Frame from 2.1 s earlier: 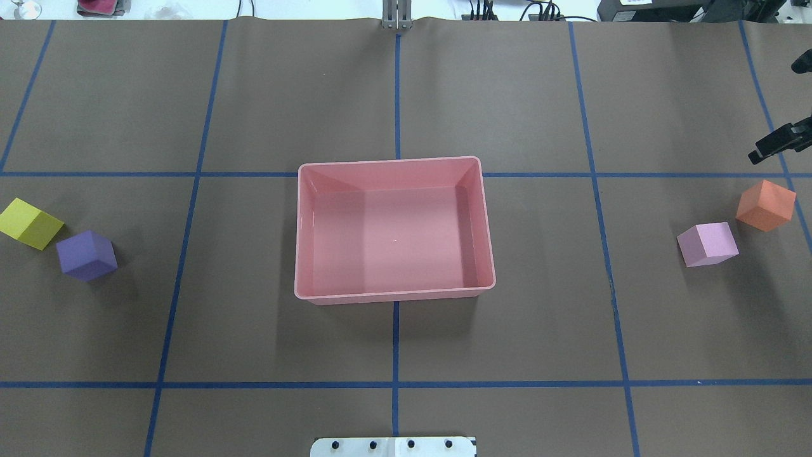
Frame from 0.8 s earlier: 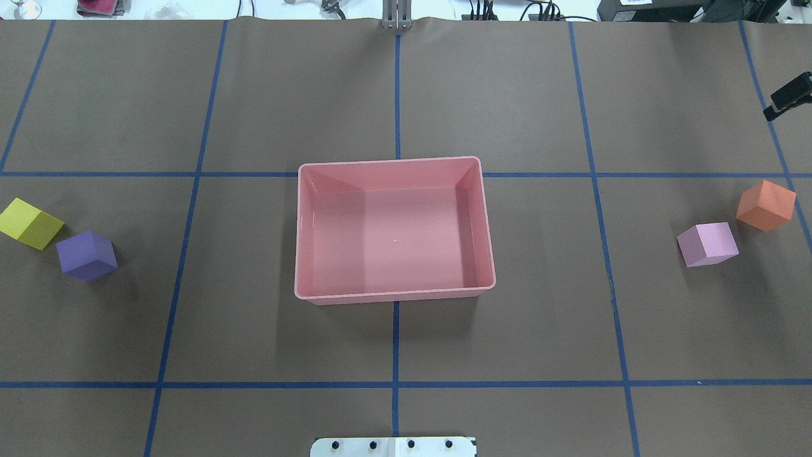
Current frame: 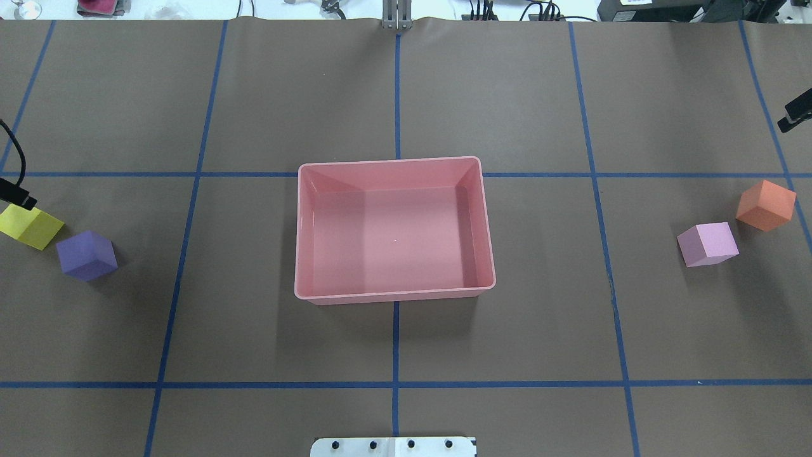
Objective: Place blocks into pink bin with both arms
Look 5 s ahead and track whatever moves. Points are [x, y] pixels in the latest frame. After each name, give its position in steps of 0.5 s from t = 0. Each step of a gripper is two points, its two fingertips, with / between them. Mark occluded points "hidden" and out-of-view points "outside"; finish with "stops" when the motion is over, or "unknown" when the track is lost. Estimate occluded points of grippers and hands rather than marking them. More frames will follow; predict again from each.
yellow block: [30, 223] [30, 223] [31, 223] [33, 223] [37, 225] [39, 227] [53, 216] [79, 191] [105, 167] [186, 186] [268, 207]
robot's left gripper: outside/[34, 205] outside/[26, 230] outside/[30, 234] [7, 221]/[41, 239] [20, 224]/[43, 236] [25, 226]/[45, 237] [29, 223]/[49, 234] [63, 198]/[85, 206] [91, 167]/[118, 172] [156, 164]/[186, 164] [253, 210]/[285, 208]
robot's right gripper: [782, 128]/outside [785, 133]/outside [774, 141]/outside [740, 174]/[781, 164] [750, 191]/[791, 174] [760, 210]/[808, 207] [768, 217]/outside [764, 212]/outside [748, 192]/[797, 205] [753, 196]/[802, 210] [757, 199]/[794, 211]

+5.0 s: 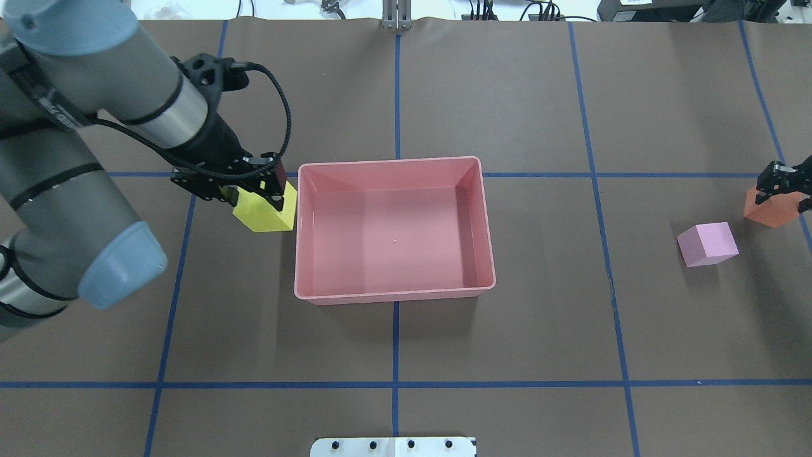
yellow block: [265, 206] [327, 228] [356, 229] [360, 243] stops
orange block: [774, 204] [742, 174] [672, 148] [555, 155] [464, 181] [433, 223] [426, 238] [425, 244] stops
robot's left gripper: [250, 208]/[282, 206] [317, 231]/[349, 230] [345, 228]/[375, 228] [328, 217]/[378, 216] [223, 194]/[274, 198] [120, 200]/[167, 215] [50, 221]/[102, 227] [49, 233]/[102, 221] [55, 238]/[103, 220] [56, 251]/[104, 233] [86, 264]/[121, 250]
robot's right gripper: [757, 199]/[795, 211] [734, 172]/[764, 183] [665, 131]/[693, 144] [544, 138]/[569, 157] [449, 171]/[475, 191] [415, 216]/[442, 234] [416, 224]/[459, 251] [472, 179]/[517, 206] [544, 167]/[591, 189] [568, 172]/[616, 191] [630, 189]/[678, 205]

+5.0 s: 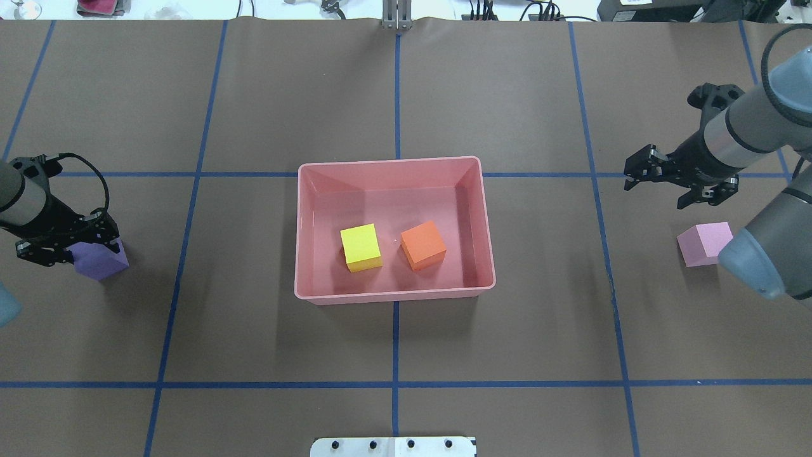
purple block: [98, 256] [115, 255] [178, 235] [258, 207] [335, 218] [375, 252] [380, 272] stops
pink block: [708, 244] [708, 244] [708, 244] [708, 244] [703, 241] [649, 203] [552, 193] [473, 238] [456, 271] [458, 277] [457, 279]
robot's left gripper: [85, 264]/[121, 249] [102, 264]/[133, 251] [159, 238]/[192, 224] [250, 202]/[285, 186] [324, 219]/[359, 205] [363, 261]/[397, 252] [362, 276]/[397, 267] [338, 230]/[390, 212] [303, 163]/[357, 136] [293, 148]/[346, 120] [266, 139]/[319, 111]
robot's right gripper: [627, 187]/[675, 204] [689, 224]/[740, 232] [697, 233]/[747, 235] [690, 236]/[736, 236] [690, 239]/[730, 240] [650, 192]/[679, 196] [528, 171]/[560, 182] [455, 228]/[484, 237] [444, 263]/[472, 271] [437, 258]/[485, 272] [474, 186]/[526, 209]

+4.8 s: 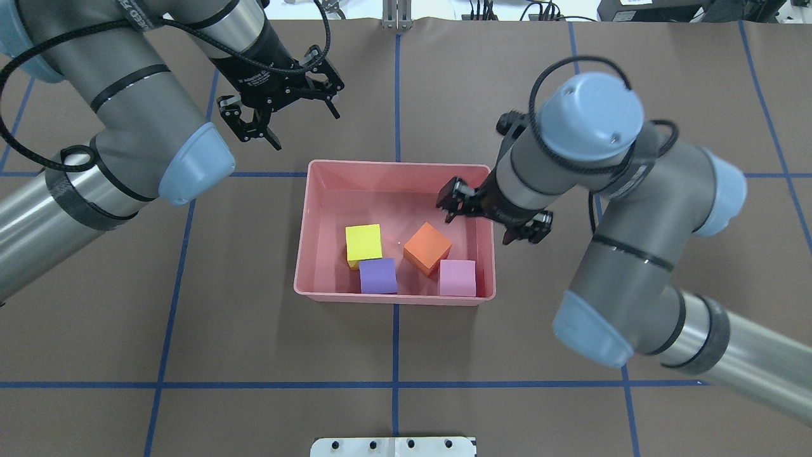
robot's left gripper: [283, 145]/[335, 117] [173, 128]/[227, 111] [4, 116]/[58, 119] outside outside outside outside outside outside stops
robot's right gripper: [449, 223]/[501, 242] [567, 125]/[620, 149] [710, 114]/[764, 121] [796, 131]/outside outside outside outside outside outside outside outside

